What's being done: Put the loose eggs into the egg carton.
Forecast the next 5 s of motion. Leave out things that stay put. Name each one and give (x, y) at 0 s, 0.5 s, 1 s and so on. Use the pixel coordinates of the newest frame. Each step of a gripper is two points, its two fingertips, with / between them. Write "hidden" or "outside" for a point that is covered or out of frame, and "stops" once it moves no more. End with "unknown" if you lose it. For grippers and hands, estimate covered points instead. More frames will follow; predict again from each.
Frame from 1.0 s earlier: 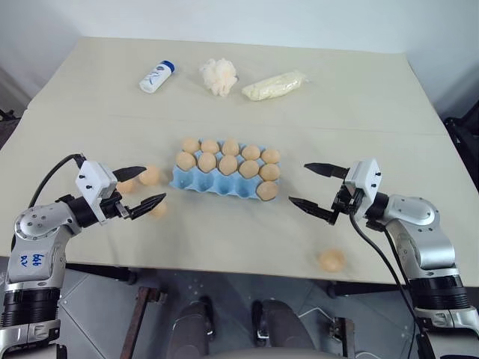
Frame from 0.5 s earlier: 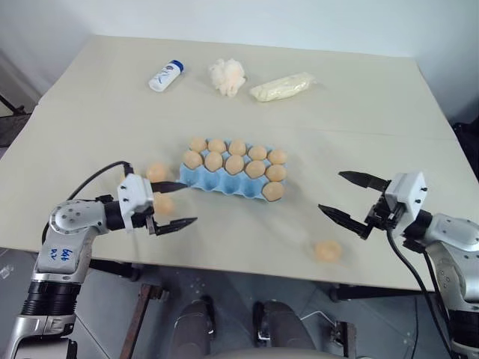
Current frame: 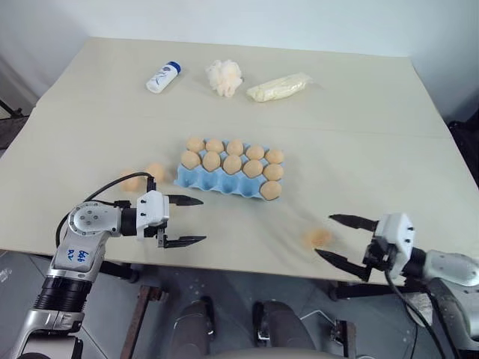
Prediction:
brown egg: (318, 239) (319, 232) (277, 192) (245, 186) stops
brown egg: hidden (160, 205) (158, 206) (156, 207) (149, 210) (141, 212) (142, 213) (201, 177) (215, 181) (223, 182) (226, 182)
left gripper: (204, 203)/(207, 237) (197, 206)/(201, 240) (186, 196)/(195, 229) (178, 200)/(189, 231) (148, 201)/(166, 227) (117, 202)/(143, 222) (147, 200)/(163, 213) (210, 165)/(222, 184) (189, 165)/(206, 190) (144, 173)/(169, 195) (108, 173)/(140, 183)
right gripper: (328, 216)/(314, 248) (308, 218)/(300, 239) (265, 182)/(257, 199) (250, 165)/(236, 191) (266, 173)/(254, 205) (281, 182)/(273, 218) (278, 183)/(269, 220) (281, 185)/(270, 221) (280, 184)/(267, 219) (273, 182)/(261, 218) (263, 181)/(253, 217)

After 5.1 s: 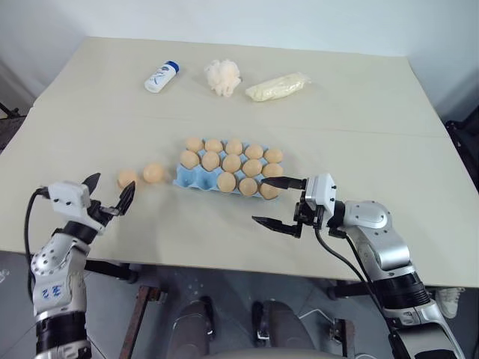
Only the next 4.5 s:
brown egg: (128, 180) (124, 181) (138, 168) (203, 172) (206, 178) stops
brown egg: (153, 174) (150, 174) (156, 173) hidden (153, 173) (152, 174) (150, 174) (144, 174) (167, 175) (184, 176)
left gripper: (100, 173)/(135, 180) (117, 174)/(138, 179) (132, 157)/(153, 168) (188, 156)/(205, 175) (141, 166)/(165, 187) (90, 187)/(122, 198) (138, 154)/(162, 165) (145, 162)/(158, 167) (155, 162)/(170, 175) (153, 175)/(168, 195)
right gripper: (260, 180)/(251, 217) (266, 181)/(254, 216) (270, 183)/(258, 218) (301, 186)/(283, 217) (293, 184)/(277, 217) (275, 182)/(263, 219) (275, 182)/(262, 219) (277, 182)/(263, 218) (279, 182)/(265, 217) (289, 182)/(274, 218)

